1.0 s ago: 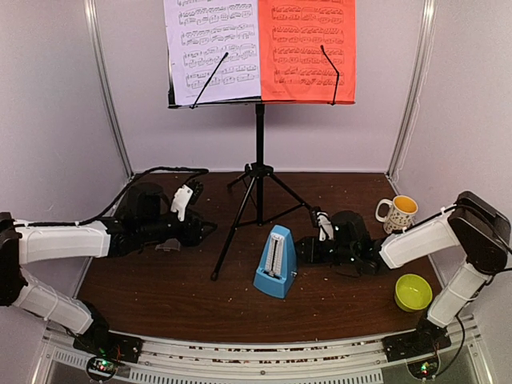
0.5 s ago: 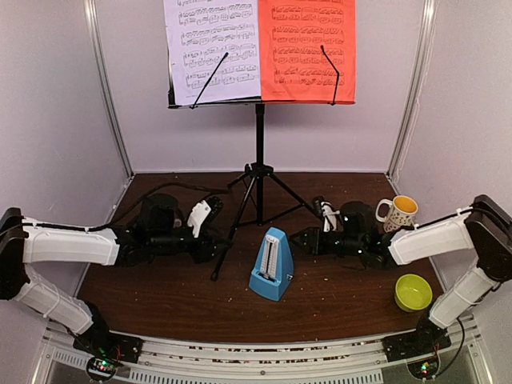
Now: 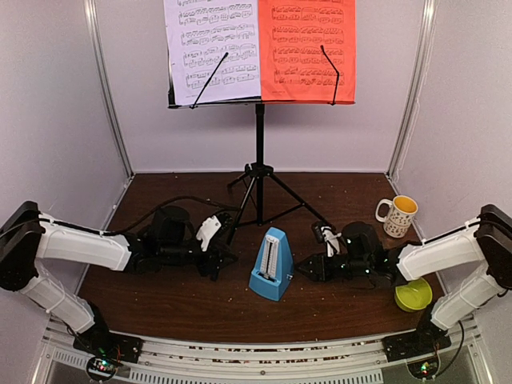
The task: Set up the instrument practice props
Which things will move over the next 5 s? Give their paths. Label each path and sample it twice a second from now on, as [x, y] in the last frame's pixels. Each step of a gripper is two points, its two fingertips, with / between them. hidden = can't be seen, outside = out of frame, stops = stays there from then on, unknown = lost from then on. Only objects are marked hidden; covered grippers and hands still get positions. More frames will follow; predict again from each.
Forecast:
blue metronome: [271, 266] [263, 260] [265, 257] [266, 255] [271, 256] [273, 254] [274, 250] stops
robot's left gripper: [231, 250]/[237, 259] [242, 260]/[246, 266] [247, 255]/[251, 260] [252, 256]/[257, 261] [258, 256]/[262, 261] [259, 255]/[263, 260] [260, 253]/[264, 258] [259, 253]/[264, 257] [259, 252]/[264, 257] [250, 242]/[261, 253] [237, 228]/[252, 240]
robot's right gripper: [296, 267]/[304, 265] [279, 248]/[287, 247] [287, 241]/[301, 238] [277, 255]/[294, 247] [274, 243]/[292, 237] [272, 244]/[288, 239] [275, 241]/[287, 236] [276, 241]/[285, 237] [273, 245]/[287, 239] [270, 243]/[293, 236] [285, 229]/[309, 225]

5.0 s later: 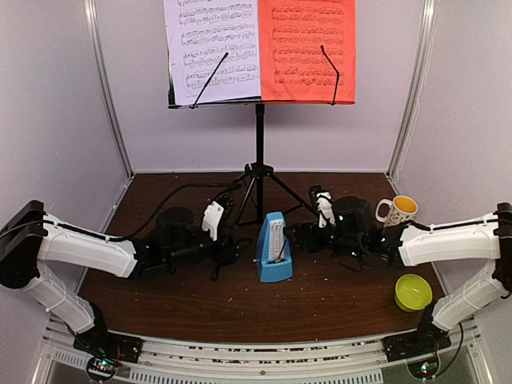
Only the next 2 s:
robot's left gripper: [237, 228]/[252, 240] [214, 218]/[230, 225] [175, 202]/[195, 205] [155, 184]/[183, 184] [151, 204]/[179, 203]
robot's right gripper: [285, 229]/[309, 225] [325, 230]/[349, 227] [344, 197]/[368, 199] [348, 182]/[367, 184] [349, 206]/[367, 208]

